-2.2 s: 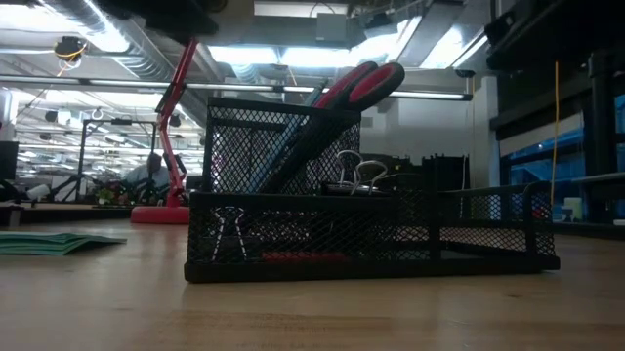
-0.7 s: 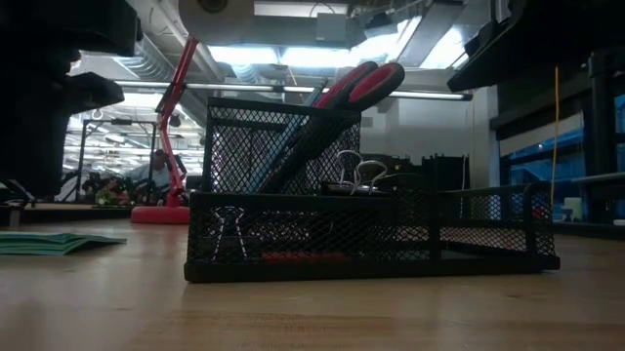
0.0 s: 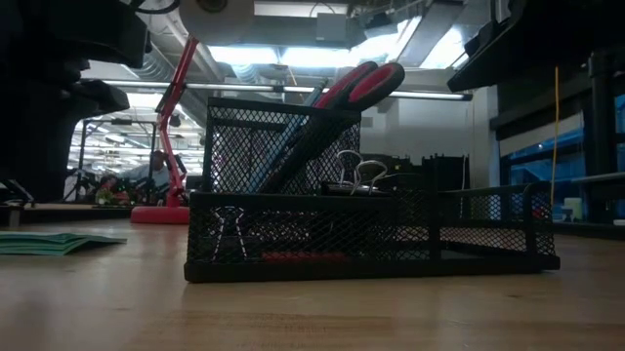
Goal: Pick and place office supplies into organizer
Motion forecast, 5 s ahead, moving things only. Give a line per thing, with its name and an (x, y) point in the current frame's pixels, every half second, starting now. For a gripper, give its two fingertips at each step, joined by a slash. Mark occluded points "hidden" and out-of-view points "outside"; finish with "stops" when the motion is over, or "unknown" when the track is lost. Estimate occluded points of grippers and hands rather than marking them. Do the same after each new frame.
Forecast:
green sticky note pad: (49, 243) (43, 245) (47, 245) (50, 249) (52, 255) (54, 261) (51, 275) (46, 293) (40, 312) stops
robot's left gripper: (51, 205)/(51, 205) outside outside outside outside outside outside outside stops
robot's right gripper: (459, 85)/(451, 89) (459, 85)/(451, 89) (459, 85)/(451, 89) (459, 85)/(451, 89) (460, 85)/(451, 89) (460, 85)/(451, 89) (460, 85)/(452, 91) (461, 88)/(454, 95) (468, 52)/(460, 65) outside/(424, 7) (361, 26)/(344, 31)

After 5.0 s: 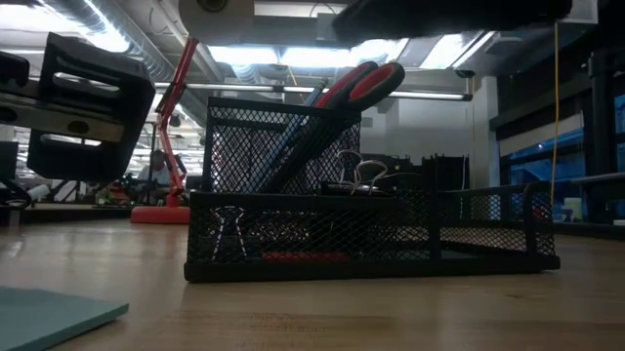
green sticky note pad: (39, 316) (39, 316) (39, 316) (47, 312) (56, 310) (65, 307) (73, 305) (77, 303) stops
robot's right gripper: (361, 26)/(344, 31) (285, 114)/(266, 97) (165, 213)/(154, 178) (120, 307)/(107, 262) (160, 319)/(145, 284) (160, 316)/(148, 283) (194, 333)/(177, 300) (194, 334)/(178, 301) (195, 349)/(181, 317) (195, 349)/(181, 318) (187, 338)/(177, 310)

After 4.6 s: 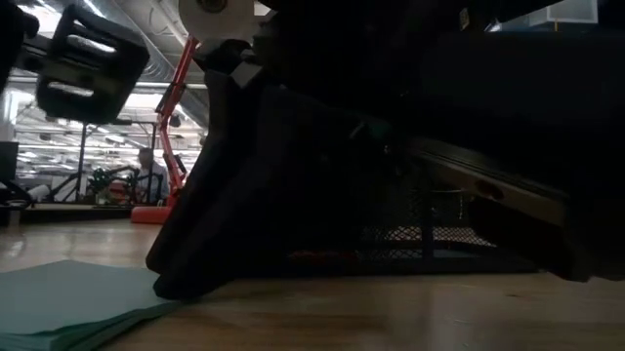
green sticky note pad: (78, 302) (79, 298) (81, 294) (82, 290) (78, 262) (82, 262) (84, 261) (92, 265) (74, 244) (109, 86) (235, 97)
robot's left gripper: outside outside outside outside (26, 276)/outside (68, 224)/outside (73, 225)/outside (28, 254)/(22, 258) (7, 232)/(4, 234) outside outside
robot's right gripper: (194, 349)/(181, 317) (182, 333)/(173, 306) (178, 321)/(175, 298) (175, 314)/(173, 293) (173, 312)/(170, 291) (168, 311)/(166, 289) (166, 310)/(164, 289) (166, 310)/(164, 289) (171, 268)/(168, 250) (310, 85)/(291, 91) (497, 48)/(470, 51)

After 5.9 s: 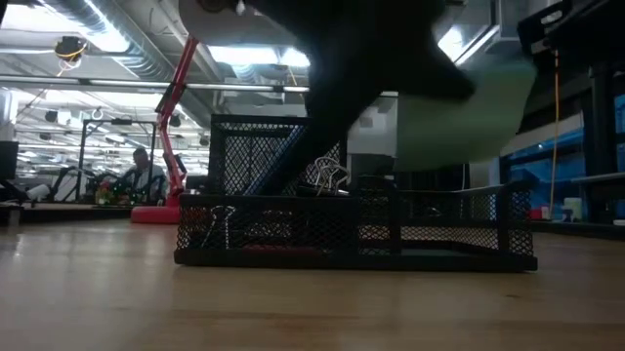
green sticky note pad: (461, 117) (451, 166) (444, 199) (444, 205) (436, 215) (431, 218) (430, 214) (427, 239) (426, 248) stops
red and black scissors: (318, 140) (318, 140) (318, 140) (317, 140) (309, 139) (304, 139) (303, 137) (304, 136) stops
robot's left gripper: (470, 78)/(470, 78) (432, 155)/(432, 155) (435, 195)/(435, 195) (436, 191)/(438, 199) (454, 212)/(457, 220) (456, 227)/(461, 239) (458, 197)/(466, 221) (443, 195)/(447, 221) (439, 83)/(442, 89) outside (269, 24)/(267, 16)
robot's right gripper: (592, 27)/(560, 40) (592, 31)/(561, 44) (592, 32)/(561, 44) (593, 31)/(561, 44) (593, 30)/(560, 43) (593, 29)/(561, 42) (592, 29)/(560, 42) (592, 29)/(560, 42) (592, 23)/(560, 37) (544, 35)/(522, 45) (517, 17)/(501, 25)

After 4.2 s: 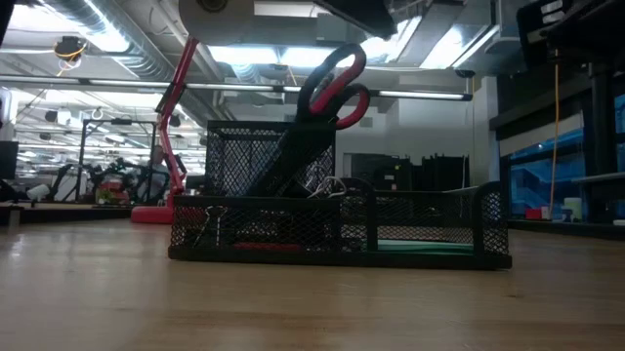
robot's left gripper: (395, 42)/(393, 38) outside (241, 35)/(239, 27) (194, 76)/(192, 70) (163, 87)/(161, 81) (169, 89)/(167, 83) (173, 103)/(172, 99) stops
robot's right gripper: (593, 30)/(560, 39) (535, 16)/(515, 26) (512, 52)/(498, 59) (520, 66)/(509, 71) (525, 73)/(515, 77) (511, 84)/(502, 88) stops

